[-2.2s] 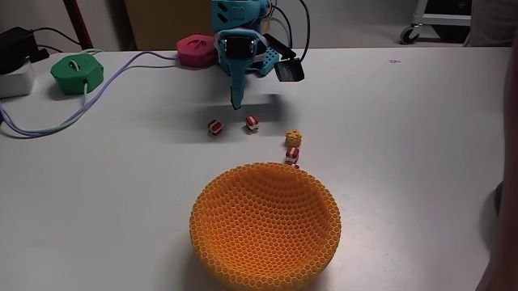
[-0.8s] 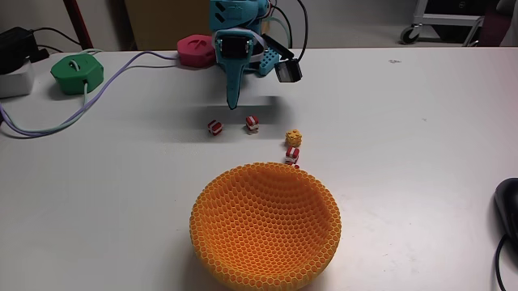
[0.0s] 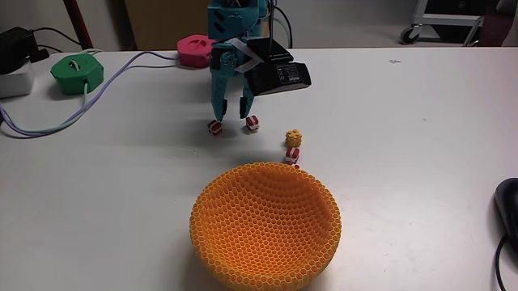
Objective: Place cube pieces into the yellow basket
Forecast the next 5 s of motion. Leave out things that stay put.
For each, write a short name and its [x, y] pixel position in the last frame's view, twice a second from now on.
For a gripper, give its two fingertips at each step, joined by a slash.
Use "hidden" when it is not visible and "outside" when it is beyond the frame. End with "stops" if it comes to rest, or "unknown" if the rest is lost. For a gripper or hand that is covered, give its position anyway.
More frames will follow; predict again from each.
red and white cube: [215, 128] [218, 128] [230, 129] [245, 175] [251, 239] [261, 236] [261, 236] [261, 236] [268, 238] [278, 240] [278, 240]
red and white cube: [253, 124] [253, 124] [253, 124] [253, 124] hidden [253, 124] [253, 123] [256, 122] [259, 169] [261, 232] [261, 232]
teal robot gripper: [220, 121]/[242, 118] [215, 128]/[235, 127] [220, 134]/[241, 134] [236, 150]/[273, 153] [239, 145]/[288, 146] [238, 113]/[274, 109] [241, 126]/[271, 122] [243, 128]/[265, 128] [245, 145]/[272, 145] [250, 161]/[287, 158] [276, 141]/[306, 134]

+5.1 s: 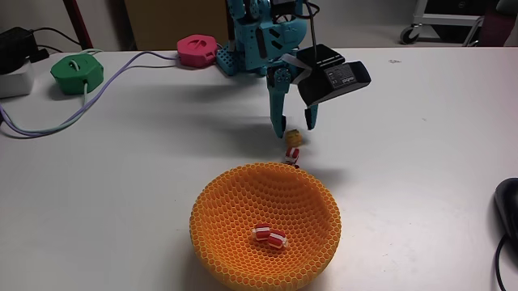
yellow cube: [293, 138] [290, 136] [278, 146] [274, 197] [281, 248] [276, 251] stops
red and white cube: [292, 155] [292, 155] [292, 155] [292, 155] [292, 155] [292, 155] [292, 155] [275, 143] [269, 181] [272, 226] [272, 226]
teal robot gripper: [281, 137]/[310, 129] [277, 145]/[300, 139] [265, 153]/[288, 150] [256, 162]/[289, 160] [268, 147]/[301, 142] [274, 151]/[302, 145] [278, 162]/[303, 157] [263, 151]/[286, 150] [249, 156]/[278, 156] [253, 164]/[286, 161] [270, 159]/[299, 154]

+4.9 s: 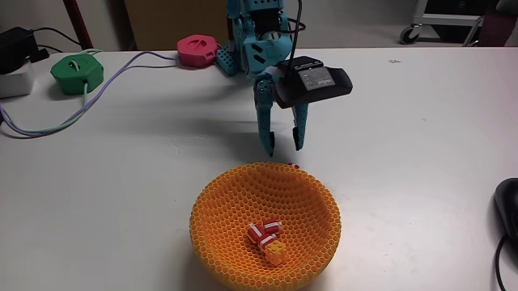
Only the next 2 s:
red and white cube: [292, 170] [292, 170] [280, 185] [268, 200] [259, 213]
teal robot gripper: [270, 156]/[298, 150] [271, 172]/[302, 168] [266, 170]/[298, 168] [261, 168]/[293, 168] [257, 166]/[290, 167]

